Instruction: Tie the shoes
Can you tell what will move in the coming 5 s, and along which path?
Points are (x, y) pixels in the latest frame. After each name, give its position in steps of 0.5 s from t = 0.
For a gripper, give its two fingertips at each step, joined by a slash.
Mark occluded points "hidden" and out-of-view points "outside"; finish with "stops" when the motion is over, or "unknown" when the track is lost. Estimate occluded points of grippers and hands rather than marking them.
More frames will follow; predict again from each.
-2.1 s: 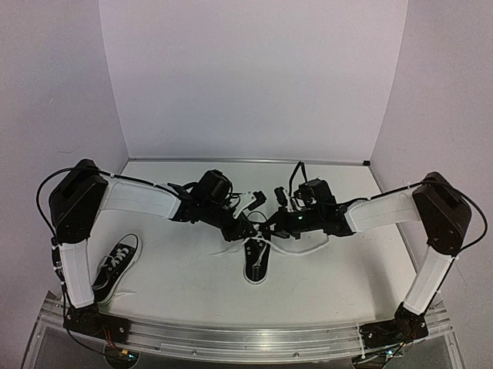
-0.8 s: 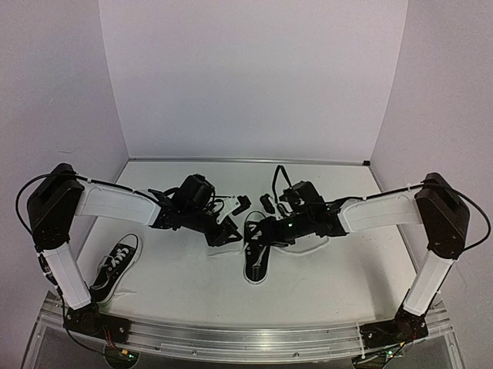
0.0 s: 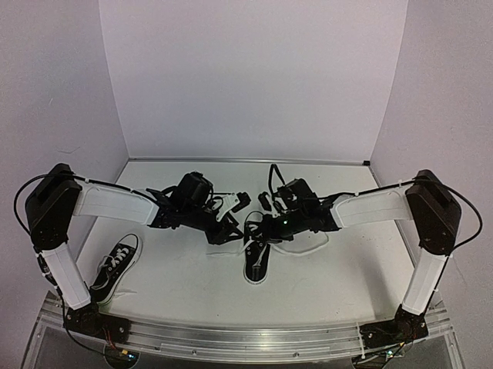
white shoelace: (270, 244) (270, 243) (272, 244) (273, 244) (273, 244) (273, 244) (272, 244) (271, 244) (271, 244) (268, 242) (255, 232)
left gripper: (244, 235)/(243, 237) (251, 241)/(246, 245) (264, 233)/(258, 240) (268, 230)/(263, 239) (269, 229)/(264, 238) (269, 229)/(264, 238) (269, 229)/(264, 238) (269, 229)/(264, 238) (269, 230)/(264, 238) (268, 232)/(264, 238) (266, 233)/(263, 238)
right gripper: (251, 234)/(255, 238) (263, 222)/(265, 224) (269, 229)/(270, 231) (274, 227)/(276, 229) (289, 224)/(290, 227) (319, 240)/(324, 243) (317, 243)/(323, 246) (313, 239)/(319, 242) (313, 238)/(319, 241) (304, 227)/(308, 230) (255, 190)/(258, 193)

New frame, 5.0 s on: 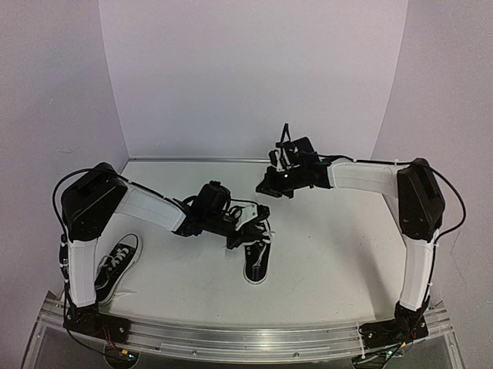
left gripper: (266, 233)/(263, 238) (265, 234)/(263, 238) (265, 234)/(263, 238) (265, 234)/(263, 238) (265, 234)/(263, 238) (257, 231)/(254, 234) (241, 225)/(237, 227) (240, 226)/(237, 229) (242, 211)/(240, 213) (229, 203)/(227, 205) (252, 230)/(251, 232)
right gripper: (256, 189)/(257, 191) (251, 203)/(260, 209) (262, 218)/(268, 224) (262, 227)/(267, 233) (261, 230)/(265, 234) (263, 232)/(265, 235) stops

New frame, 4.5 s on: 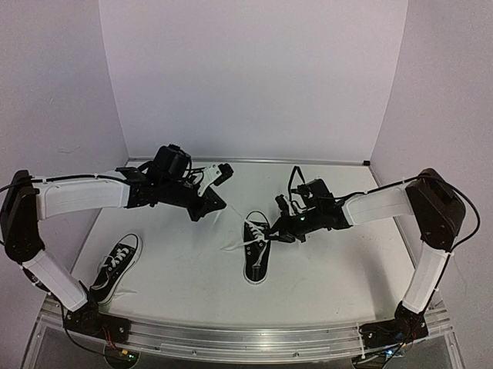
white shoelace: (249, 232) (253, 238) (257, 244) (261, 248) stops
left gripper: (226, 204)/(225, 207) (254, 231)/(253, 234) (282, 258)/(280, 261) (309, 263)/(307, 265) (316, 270)/(312, 273) (299, 273)/(295, 276) (259, 234)/(254, 238) (240, 219)/(235, 223) (247, 236)/(242, 241) (252, 240)/(248, 246) (253, 240)/(249, 245)
right gripper: (265, 235)/(267, 238) (265, 233)/(267, 236) (265, 232)/(267, 234) (265, 231)/(267, 234) (265, 231)/(267, 234) (262, 232)/(263, 235) (245, 237)/(247, 239) (241, 228)/(244, 231) (258, 208)/(262, 211) (262, 225)/(268, 229) (260, 228)/(265, 232)

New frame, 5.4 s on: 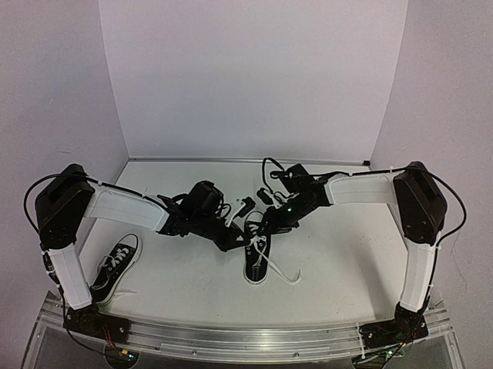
left gripper: (251, 242)/(250, 244) (250, 242)/(248, 244) (248, 241)/(246, 242) (242, 240)/(241, 242) (248, 242)/(244, 247) (257, 246)/(247, 254) (260, 250)/(249, 258) (260, 253)/(251, 260) (260, 253)/(254, 258) (260, 249)/(255, 254) (259, 242)/(257, 245)
right gripper: (257, 232)/(261, 234) (260, 234)/(262, 235) (265, 234)/(267, 236) (266, 238)/(269, 240) (266, 235)/(268, 237) (265, 233)/(267, 235) stops

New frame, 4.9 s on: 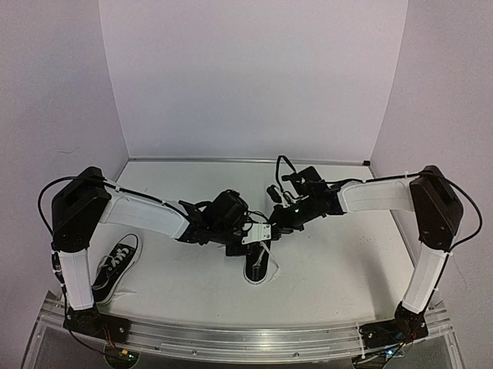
left gripper: (260, 243)/(257, 247) (259, 236)/(257, 239) (259, 233)/(257, 236) stops

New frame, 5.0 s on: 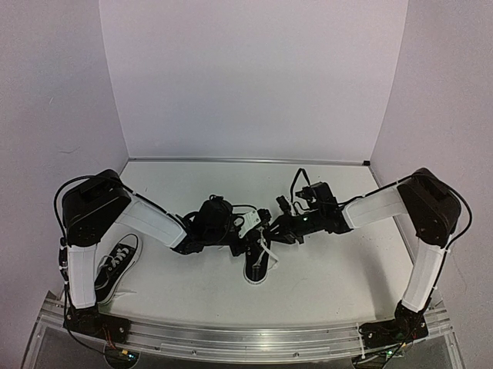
left gripper: (262, 231)/(260, 234) (260, 232)/(258, 235) (260, 232)/(257, 235) (254, 237)/(249, 242) (250, 233)/(244, 239) (259, 222)/(253, 230) (261, 224)/(256, 228) (255, 223)/(253, 225) (244, 221)/(243, 223) (238, 220)/(237, 222) (237, 219)/(236, 221)
right gripper: (263, 232)/(269, 239) (262, 233)/(268, 240) (263, 232)/(269, 238) (264, 232)/(270, 236) (264, 231)/(270, 236) (264, 231)/(270, 236) (264, 231)/(270, 236) (268, 234)/(270, 237) (279, 241)/(280, 243) (285, 244)/(286, 247) (287, 244)/(288, 247)

